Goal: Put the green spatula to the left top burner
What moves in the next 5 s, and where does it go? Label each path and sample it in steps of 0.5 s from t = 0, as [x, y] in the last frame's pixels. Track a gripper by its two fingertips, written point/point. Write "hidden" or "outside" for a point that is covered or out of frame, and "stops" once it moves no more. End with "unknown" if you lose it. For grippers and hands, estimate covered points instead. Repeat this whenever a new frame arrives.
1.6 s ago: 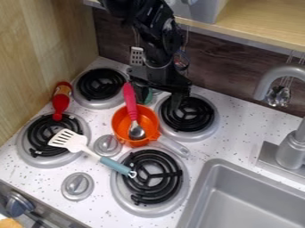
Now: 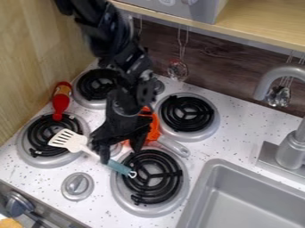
white spatula with teal handle: [89, 151] [89, 151] [89, 151] [91, 149] [95, 146] [88, 145] [88, 149] [94, 134] [100, 119] [104, 106] [103, 104]
red ketchup bottle: [61, 99] [61, 99] [61, 99] [61, 99] [61, 99] [57, 99] [51, 100] stops
black robot gripper: [104, 162]/[136, 151] [102, 171]/[132, 154] [100, 179]/[127, 156] [104, 177]/[123, 158] [110, 169]/[119, 159] [103, 169]/[113, 160] [99, 176]/[111, 168] [99, 159]/[112, 155] [98, 143]/[112, 142] [97, 130]/[112, 131] [95, 128]/[109, 130]

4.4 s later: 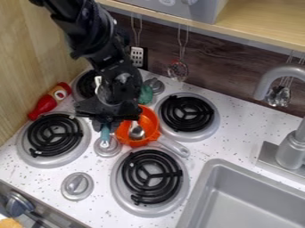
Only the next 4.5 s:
white spatula with teal handle: [104, 106] [104, 105] [99, 104] [94, 105] [89, 105] [92, 98] [99, 92] [103, 87] [103, 85] [103, 85]
black robot gripper: [98, 130]/[112, 131] [95, 128]/[110, 130] [87, 125]/[101, 128] [78, 122]/[92, 126] [71, 119]/[83, 125] [74, 113]/[86, 118] [83, 103]/[94, 109] [89, 97]/[100, 103] [85, 97]/[100, 105] [78, 103]/[106, 108]

